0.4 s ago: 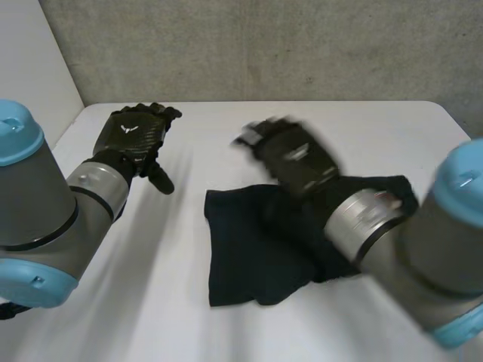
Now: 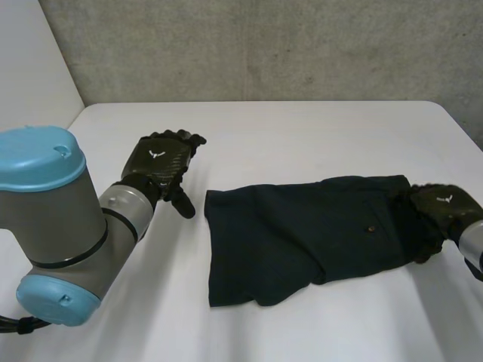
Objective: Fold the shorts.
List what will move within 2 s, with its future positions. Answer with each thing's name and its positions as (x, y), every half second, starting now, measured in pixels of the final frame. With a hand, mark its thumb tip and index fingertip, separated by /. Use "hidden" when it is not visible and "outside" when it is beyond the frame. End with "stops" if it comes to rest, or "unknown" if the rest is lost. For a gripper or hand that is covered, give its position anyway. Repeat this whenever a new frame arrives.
dark shorts: (300, 232) (303, 236) (292, 236) (270, 247) (270, 247)
left robot hand: (190, 215)/(205, 140) (193, 223)/(208, 151) (189, 218)/(202, 144) (196, 207)/(208, 132) (230, 183)/(239, 103)
right robot hand: (419, 260)/(392, 201) (414, 247)/(398, 216) (318, 211)/(306, 187) (229, 271)/(215, 245) (312, 217)/(282, 141)

